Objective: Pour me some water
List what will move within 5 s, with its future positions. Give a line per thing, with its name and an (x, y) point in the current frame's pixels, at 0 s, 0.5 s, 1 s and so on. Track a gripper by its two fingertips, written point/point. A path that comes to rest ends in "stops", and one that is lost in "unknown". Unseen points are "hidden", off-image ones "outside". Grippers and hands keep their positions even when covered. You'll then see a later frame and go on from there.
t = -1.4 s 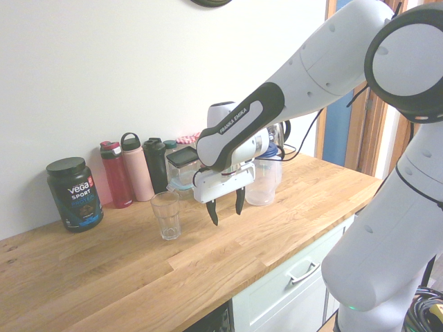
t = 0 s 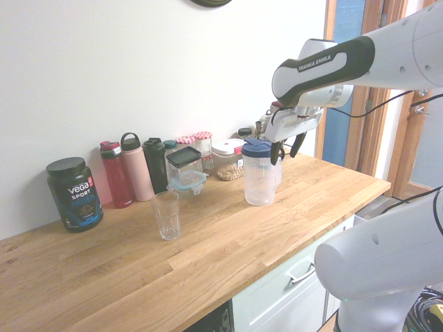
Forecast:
clear pitcher with blue lid: (261, 172) (261, 172) (261, 172) (261, 170) (262, 162) (250, 159) (217, 170) (209, 173) (207, 176) (206, 178) (212, 173)
white gripper with black fingers: (273, 165)/(291, 158) (271, 172)/(287, 165) (270, 176)/(283, 169) (271, 173)/(281, 166) (273, 163)/(280, 160) (264, 157)/(268, 155) (236, 163)/(238, 160) (224, 160)/(226, 158) (217, 162)/(220, 159) (212, 165)/(215, 162) (218, 160)/(221, 157)

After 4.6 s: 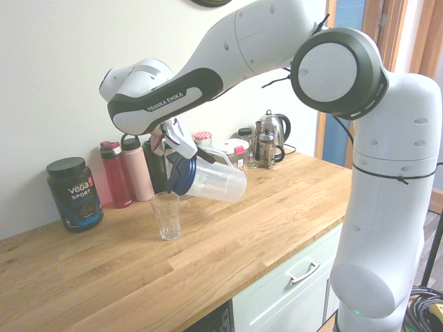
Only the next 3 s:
clear pitcher with blue lid: (207, 177) (215, 170) (232, 155) (254, 152) (259, 161) (261, 168) (262, 171)
white gripper with black fingers: (213, 163)/(215, 160) (223, 157)/(226, 155) (245, 144)/(247, 142) (266, 145)/(270, 142) (269, 161)/(273, 159) (269, 171)/(276, 167) (269, 175)/(278, 169)

